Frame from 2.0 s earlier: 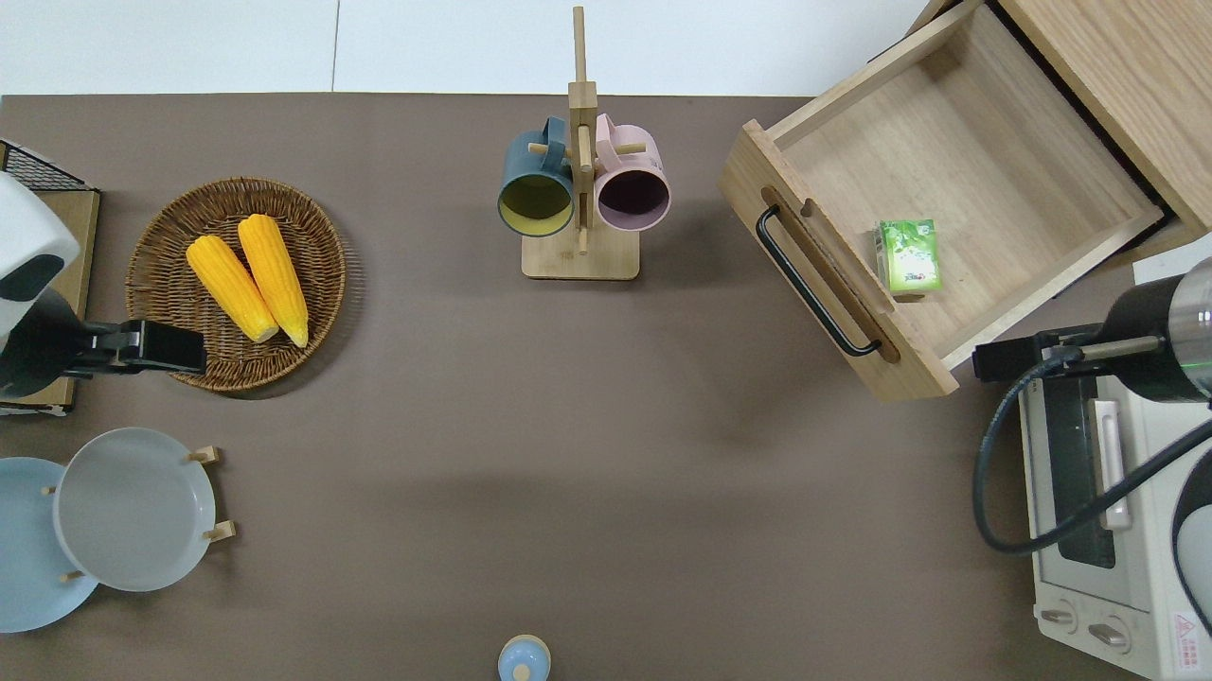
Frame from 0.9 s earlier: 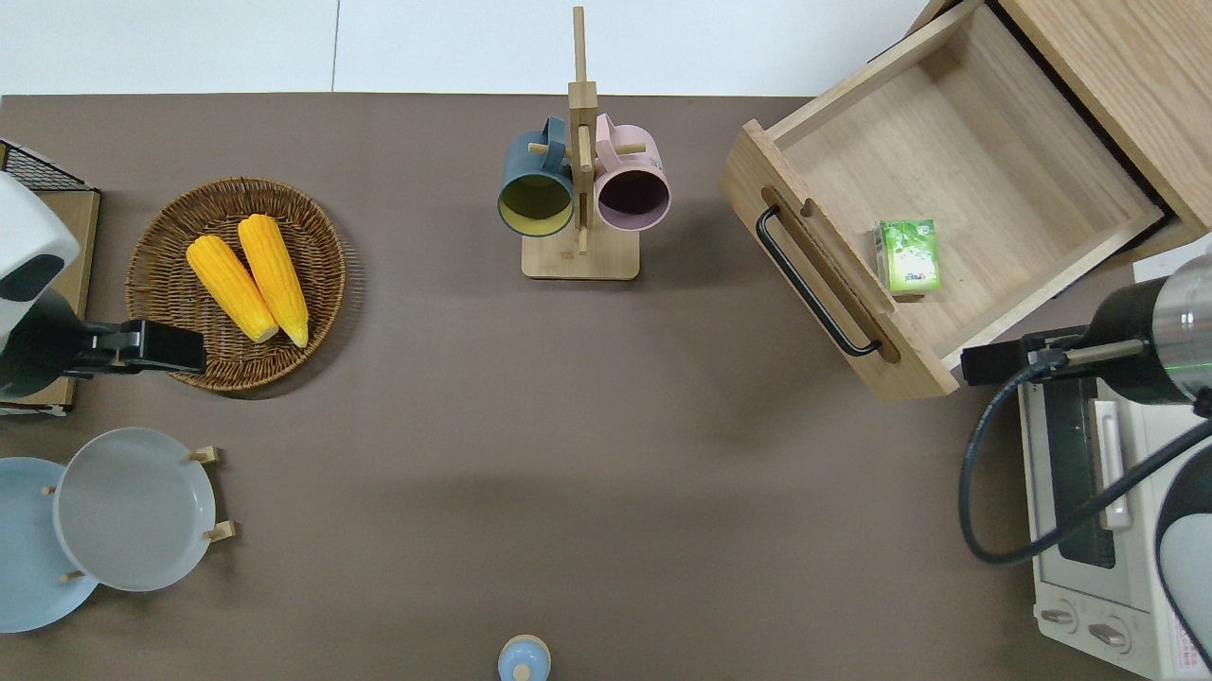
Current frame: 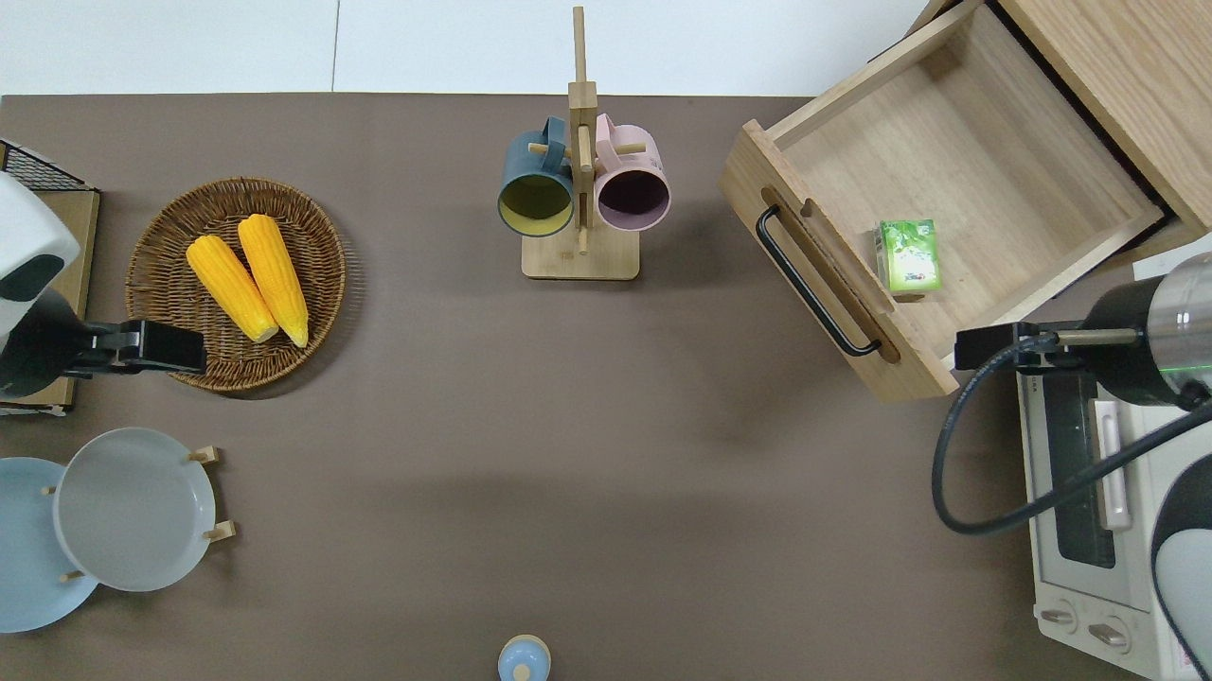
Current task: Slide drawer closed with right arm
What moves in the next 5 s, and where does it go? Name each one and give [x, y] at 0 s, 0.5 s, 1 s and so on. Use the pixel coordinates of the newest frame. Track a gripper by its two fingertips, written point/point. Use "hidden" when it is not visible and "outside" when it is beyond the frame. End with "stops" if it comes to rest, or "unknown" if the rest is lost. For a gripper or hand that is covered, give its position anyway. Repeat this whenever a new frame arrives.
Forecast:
robot's right gripper: [1075, 360]/[969, 358] [1015, 365]/[975, 362] [917, 394]/[916, 394] [824, 422]/[823, 422] [741, 438]/[740, 438] [709, 435]/[709, 434] [698, 427]/[698, 427] [701, 415]/[700, 414] [735, 380]/[734, 380] [744, 346]/[744, 346] [760, 315]/[760, 314]

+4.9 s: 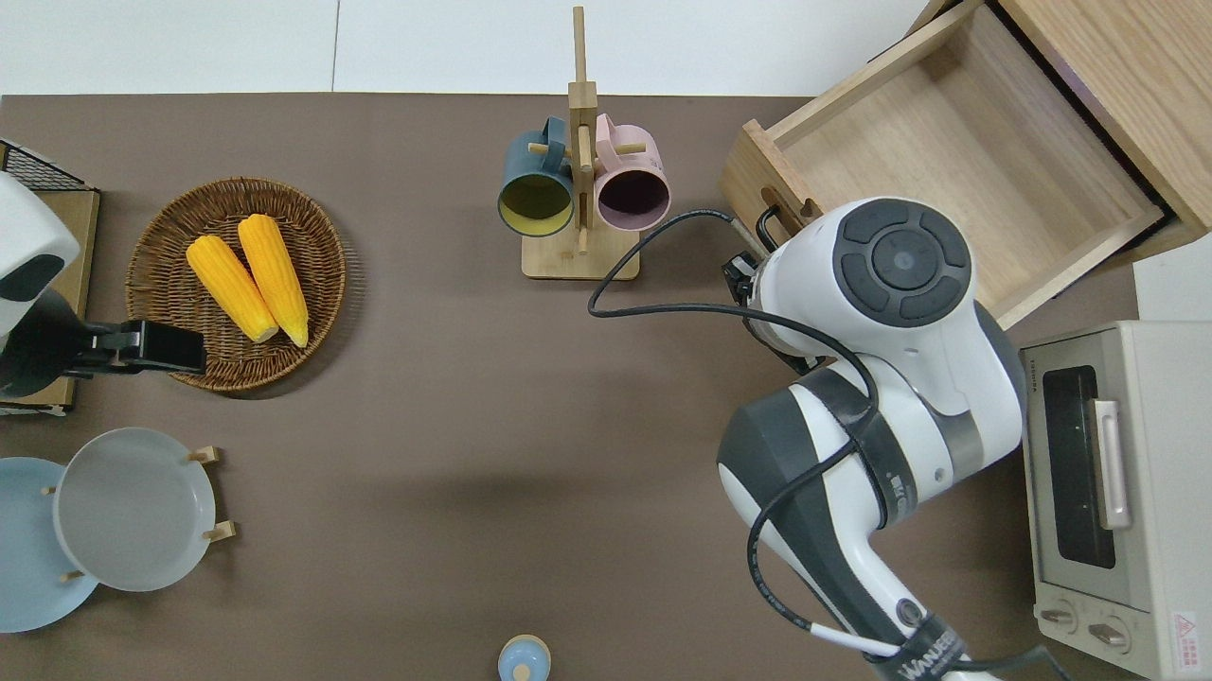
wooden drawer with black handle: [943, 199] [945, 198] [966, 183] [1003, 159] [1041, 134] [1077, 111] [1102, 95] [1126, 79] [1144, 68] stops
robot's right gripper: [757, 321]/[756, 320] [771, 307]/[770, 306] [786, 291]/[785, 291] [810, 270]/[810, 269] [850, 253]/[849, 253] [898, 238]/[898, 238] [931, 227]/[931, 226] [967, 213]/[966, 212] [981, 203]/[980, 203] [980, 203]/[979, 202] [975, 186]/[974, 186]

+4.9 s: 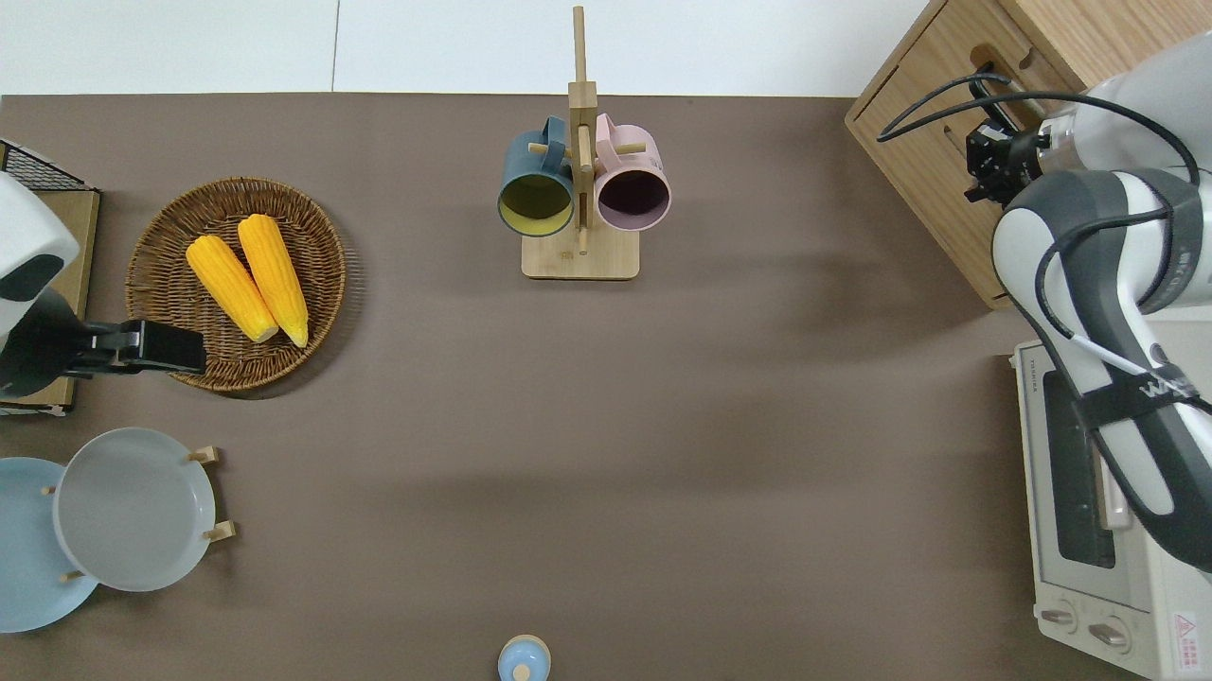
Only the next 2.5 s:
robot's right gripper: [978, 192]/[978, 191] [939, 196]/[938, 196] [923, 244]/[915, 241] [974, 278]/[913, 271] [1021, 313]/[921, 305] [1092, 349]/[986, 344]

